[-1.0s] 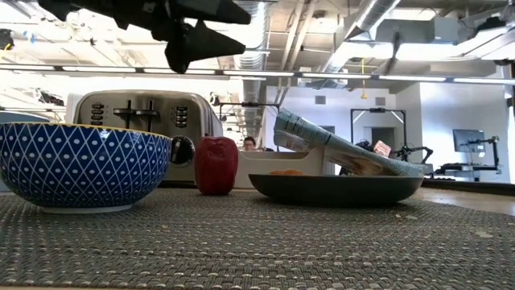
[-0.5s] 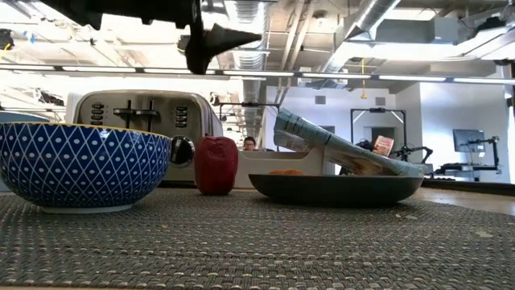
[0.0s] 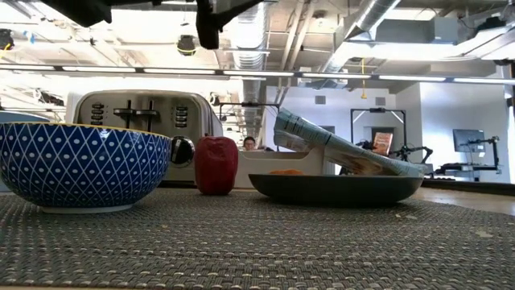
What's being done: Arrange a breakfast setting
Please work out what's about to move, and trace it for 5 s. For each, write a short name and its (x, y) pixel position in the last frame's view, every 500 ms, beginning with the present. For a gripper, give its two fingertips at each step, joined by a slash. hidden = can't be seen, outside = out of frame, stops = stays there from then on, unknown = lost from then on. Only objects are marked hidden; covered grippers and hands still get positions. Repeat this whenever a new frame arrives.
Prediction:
teal utensil: hidden hidden hidden hidden hidden (91, 3) hidden hidden hidden hidden (11, 203)
robot's left gripper: outside outside outside outside outside (71, 30)/(71, 30) (10, 92)/(10, 92) (69, 134)/(69, 134) (90, 155)/(87, 154) (99, 181)/(90, 181) (124, 144)/(114, 142)
robot's right gripper: outside outside outside outside outside (409, 27)/(397, 34) (393, 27)/(383, 34) (393, 28)/(383, 35) (390, 47)/(379, 49) (388, 49)/(378, 51) (385, 50)/(376, 52)

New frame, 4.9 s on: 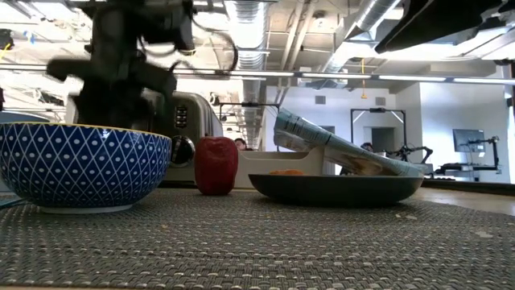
robot's left gripper: (115, 160)/(104, 158) (171, 65)/(165, 59) (162, 24)/(160, 21) (144, 20)/(144, 20) (141, 26)/(141, 26) (136, 29)/(136, 29) (131, 58)/(131, 58) (125, 51)/(125, 51) (124, 64)/(124, 64) stops
robot's right gripper: (387, 49)/(377, 52) (379, 50)/(373, 54) (390, 38)/(390, 38) (430, 21)/(429, 21) (428, 40)/(428, 40) (414, 62)/(414, 62) (409, 71)/(408, 73) (400, 84)/(400, 86) stops

